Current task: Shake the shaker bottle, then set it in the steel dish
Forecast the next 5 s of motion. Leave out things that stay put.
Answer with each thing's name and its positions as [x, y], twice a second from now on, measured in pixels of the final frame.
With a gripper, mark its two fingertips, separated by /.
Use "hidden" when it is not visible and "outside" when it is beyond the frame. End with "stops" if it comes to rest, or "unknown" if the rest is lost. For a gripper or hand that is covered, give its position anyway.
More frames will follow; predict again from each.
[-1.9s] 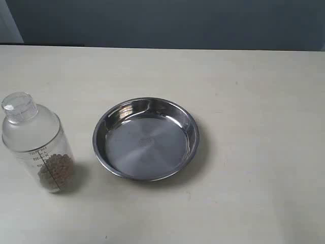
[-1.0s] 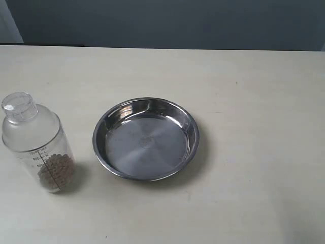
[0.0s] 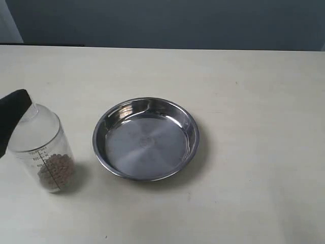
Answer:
robot's left gripper: outside/[24, 88] outside/[49, 82] outside/[52, 92] [12, 95]/[63, 102] outside/[49, 79] outside outside outside outside/[35, 38] [8, 73]/[62, 80] [15, 109]/[63, 114]

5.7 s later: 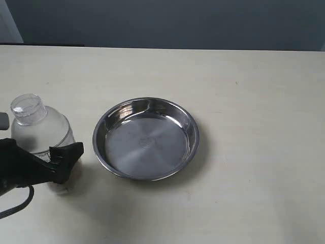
clear plastic shaker bottle: [46, 143] [52, 137] [55, 130] [61, 125] [63, 125] [56, 130] [52, 109] [68, 74] [95, 48] [126, 55] [139, 65]
robot's left gripper: [37, 137]/[82, 143] [45, 147]/[89, 151] [43, 135]/[83, 140] [54, 127]/[92, 133] [55, 127]/[94, 135] [48, 130]/[87, 141] [46, 110]/[86, 123] [71, 90]/[108, 107] [92, 94]/[127, 110] [123, 94]/[156, 113] [142, 66]/[176, 86]

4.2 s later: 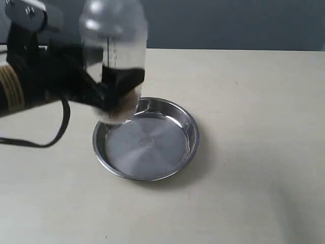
clear plastic shaker bottle: [114, 49] [133, 59] [135, 67] [139, 81] [151, 90] [140, 88] [142, 71] [148, 57] [155, 82] [154, 113] [156, 73]
robot's left gripper: [107, 54]/[145, 75] [132, 54]/[167, 74] [134, 59]/[169, 80] [138, 83]/[174, 105] [135, 86]/[170, 109] [126, 87]/[163, 106] [128, 100]/[163, 118] [137, 75]/[174, 95] [150, 66]/[188, 87] [150, 86]/[186, 105] [148, 46]/[190, 67]

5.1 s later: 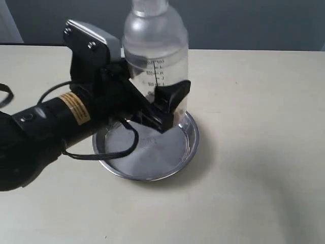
clear plastic shaker bottle: [157, 62] [170, 87] [162, 81] [159, 101] [160, 90] [162, 83] [159, 80] [156, 91] [157, 81] [153, 88] [153, 99]
robot's left gripper: [150, 63]/[190, 84] [158, 83]/[194, 106] [148, 59]/[188, 78] [152, 56]/[193, 77] [147, 37]/[190, 58] [150, 33]/[194, 55] [149, 47]/[191, 67] [143, 62]/[183, 82] [143, 72]/[181, 91] [136, 88]/[172, 107] [142, 95]/[176, 114]

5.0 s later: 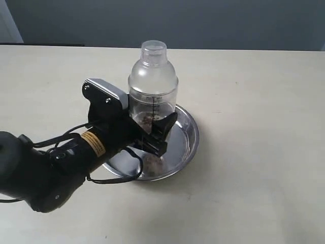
clear plastic shaker bottle: [153, 99] [150, 110] [150, 110] [158, 117] stops
robot's left gripper: [142, 95]/[176, 114] [140, 107]/[172, 122] [141, 108]/[174, 122] [150, 111]/[183, 131] [150, 111]/[187, 134] [150, 84]/[190, 109] [142, 59]/[184, 89] [123, 42]/[125, 43] outside outside outside

